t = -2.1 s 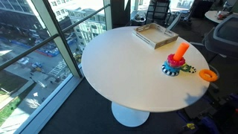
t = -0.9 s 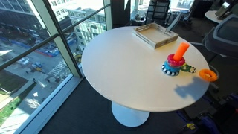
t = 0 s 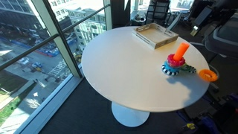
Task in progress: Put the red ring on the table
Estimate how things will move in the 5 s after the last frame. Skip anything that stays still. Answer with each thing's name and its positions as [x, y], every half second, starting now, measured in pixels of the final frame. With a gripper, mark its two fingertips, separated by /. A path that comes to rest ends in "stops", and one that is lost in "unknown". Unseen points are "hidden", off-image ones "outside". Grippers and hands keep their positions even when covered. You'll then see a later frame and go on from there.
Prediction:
red ring: [176, 60] [176, 60] [176, 60] [176, 60] [176, 60] [176, 60] [176, 60] [175, 60] [174, 60] [173, 59] [174, 55]
gripper: [207, 35]/[193, 36] [202, 38]/[188, 39] [202, 42]/[189, 43] [202, 49]/[188, 51] [196, 55]/[183, 57] [190, 60]/[178, 62] [189, 64]/[176, 66] [185, 62]/[172, 64] [183, 62]/[171, 64] [181, 62]/[170, 63] [181, 60]/[170, 61]

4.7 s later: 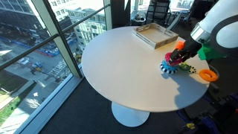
red ring: [173, 59] [174, 53] [178, 43] [179, 34] [176, 40] [175, 54] [174, 64] [173, 68] [172, 72] [172, 73] [174, 77]
gripper: [181, 62]/[170, 63] [182, 58]/[170, 59] [186, 49]/[174, 49] [187, 40]/[175, 38] [185, 46]/[174, 45] [185, 60]/[174, 60] [183, 68]/[172, 69] [182, 72]/[171, 73] [182, 76]/[170, 77] stops

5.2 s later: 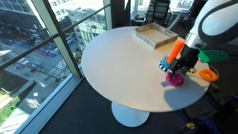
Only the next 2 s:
gripper: [182, 74]/[170, 76] [184, 71]/[172, 73] [190, 60]/[177, 63] [202, 47]/[188, 48] [218, 30]/[204, 33]

